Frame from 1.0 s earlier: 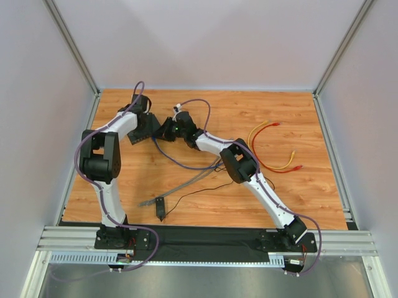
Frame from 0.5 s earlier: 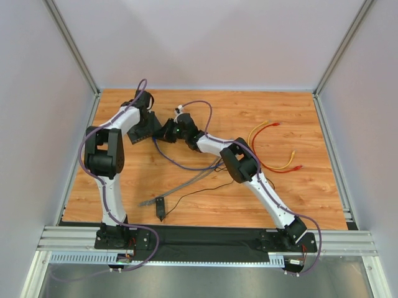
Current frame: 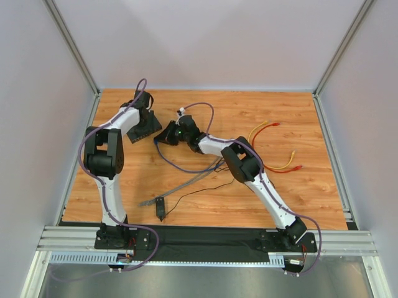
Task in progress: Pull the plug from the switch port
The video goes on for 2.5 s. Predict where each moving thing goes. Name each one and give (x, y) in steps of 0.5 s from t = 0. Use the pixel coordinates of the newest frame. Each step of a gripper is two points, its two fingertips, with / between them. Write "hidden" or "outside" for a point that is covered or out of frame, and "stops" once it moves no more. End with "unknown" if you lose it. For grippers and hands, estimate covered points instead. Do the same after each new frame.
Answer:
blue ethernet cable: (192, 171) (214, 170) (229, 167) (237, 161) (235, 158) (234, 156)
robot's left gripper: (137, 134)/(148, 134) (135, 138)/(146, 137) (135, 136)/(146, 135) (136, 137)/(147, 135) (137, 134)/(153, 131) (147, 143)/(162, 140)
robot's right gripper: (156, 139)/(157, 139) (183, 133)/(183, 134) (227, 123)/(227, 124) (252, 109)/(253, 109) (244, 114)/(259, 123) (237, 135)/(258, 139)

